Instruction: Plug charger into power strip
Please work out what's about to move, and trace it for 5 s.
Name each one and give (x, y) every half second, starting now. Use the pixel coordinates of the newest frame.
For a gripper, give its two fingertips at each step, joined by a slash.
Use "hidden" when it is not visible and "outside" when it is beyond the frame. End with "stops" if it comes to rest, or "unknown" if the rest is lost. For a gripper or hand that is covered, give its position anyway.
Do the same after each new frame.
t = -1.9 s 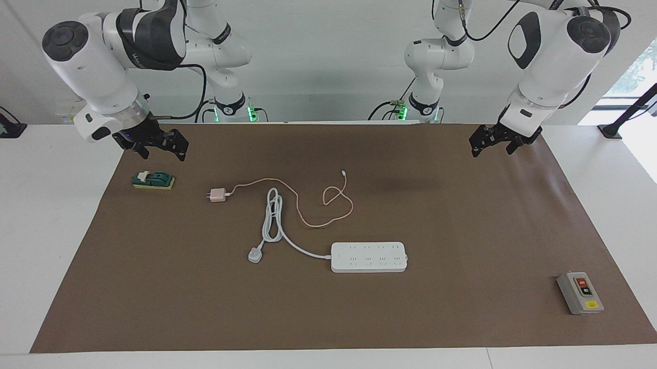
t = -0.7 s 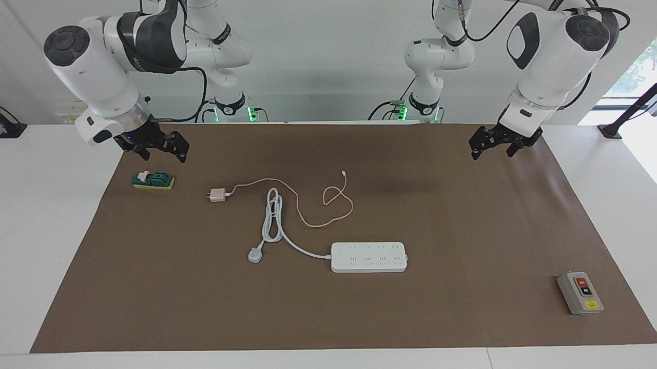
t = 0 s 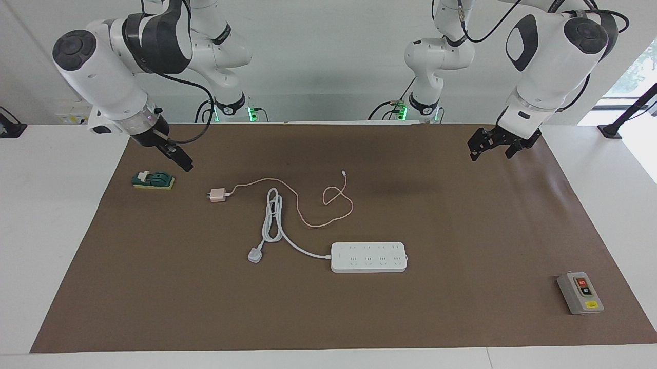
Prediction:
robot's left gripper: (475, 158)/(507, 155) (475, 157)/(507, 155) (473, 152)/(506, 150) (484, 149)/(516, 146) (478, 148)/(501, 147) (433, 151)/(447, 158) (414, 167)/(416, 181) (400, 167)/(397, 182) (387, 165)/(383, 182) (363, 174)/(361, 190) (354, 173)/(352, 190)
robot's right gripper: (166, 151)/(188, 168) (191, 157)/(191, 186) (191, 168)/(185, 196) (204, 175)/(198, 201) (212, 178)/(206, 203) (217, 178)/(212, 202) (219, 182)/(217, 205) (215, 181)/(210, 205) (217, 181)/(213, 204) (216, 181)/(213, 203) (218, 187)/(217, 200)

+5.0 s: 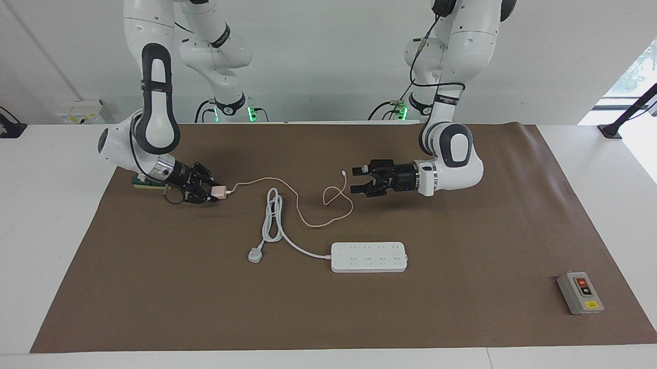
pink charger with cable: (219, 193) (223, 193) (238, 188) (258, 181) (283, 176) (310, 174) (323, 171) stops
robot's left gripper: (355, 173)/(352, 190) (348, 173)/(346, 190) (348, 177)/(346, 192) (346, 176)/(345, 191) (344, 175)/(343, 190) (340, 175)/(340, 190) (338, 174)/(337, 189) (337, 174)/(337, 190) (336, 166)/(337, 182) (334, 163)/(334, 180) (330, 164)/(331, 181)
robot's right gripper: (218, 187)/(216, 200) (222, 190)/(220, 201) (238, 185)/(236, 197) (254, 179)/(252, 192) (284, 168)/(284, 181) (308, 171)/(306, 184) (322, 167)/(321, 179) stops

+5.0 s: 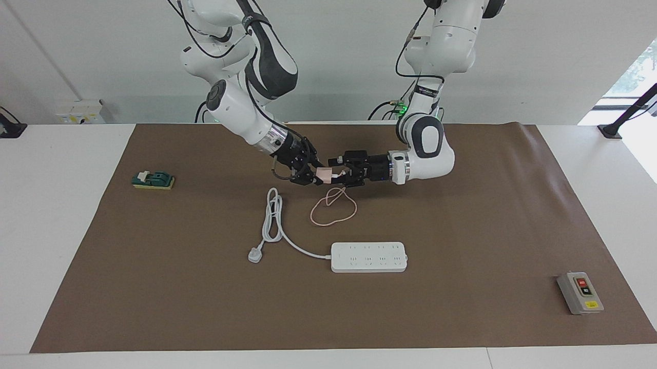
pink charger with cable: (324, 174) (324, 175) (323, 176) (322, 178) (324, 182) (334, 188) (352, 190) (390, 173) (434, 165) (446, 167) (451, 168)
robot's left gripper: (330, 164)/(331, 181) (329, 167)/(329, 182) (324, 174)/(324, 180) (324, 175)/(324, 181) (325, 179)/(326, 185) (336, 184)/(337, 191) (353, 186)/(356, 194) (387, 168)/(393, 175) (433, 163)/(441, 165) (444, 165)/(452, 165) (454, 168)/(463, 168)
robot's right gripper: (322, 170)/(320, 183) (322, 170)/(320, 183) (321, 172)/(319, 185) (320, 173)/(318, 186) (320, 164)/(316, 189) (315, 166)/(311, 191) (292, 172)/(297, 193) (237, 172)/(254, 188) (183, 167)/(208, 178) (162, 166)/(191, 174) (157, 163)/(187, 169)

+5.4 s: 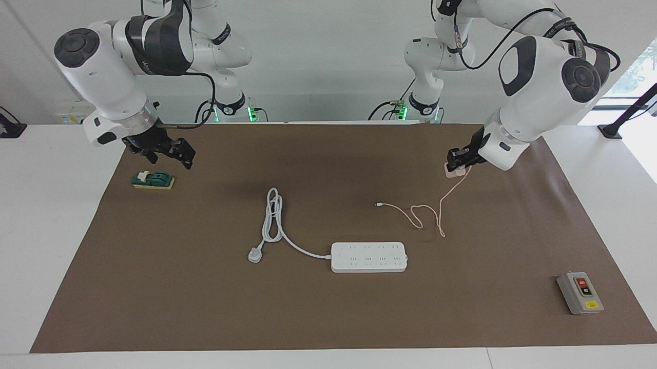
pink charger with cable: (455, 169) (446, 177) (435, 186) (406, 207) (407, 223) (399, 231) (397, 239) stops
robot's left gripper: (451, 168)/(460, 167) (442, 168)/(451, 163) (434, 189)/(439, 181) (406, 212)/(407, 203) (411, 227)/(408, 218) (400, 234)/(398, 225) (398, 243)/(396, 234) stops

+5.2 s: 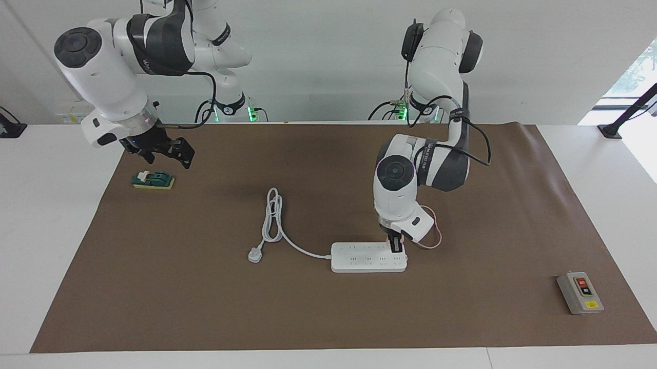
robot's right gripper: (153, 161)/(187, 166) (149, 151)/(184, 156) (146, 144)/(181, 149) stops

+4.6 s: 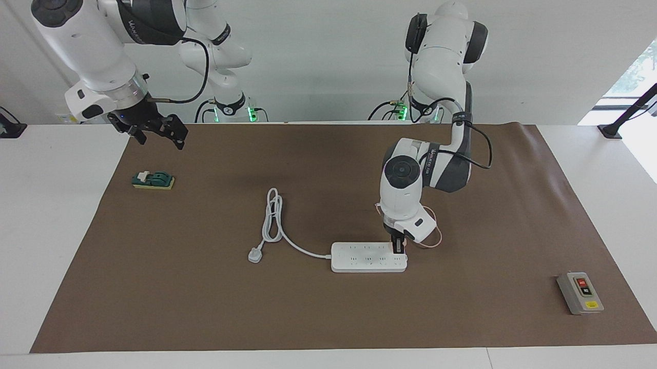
robot's left gripper: (397, 248)/(397, 239) (397, 248)/(397, 239) (428, 250)/(425, 221) (459, 226)/(463, 198) (516, 189)/(533, 166) (522, 159)/(548, 146) (493, 161)/(522, 153) (491, 156)/(522, 152) (491, 146)/(524, 144) stops

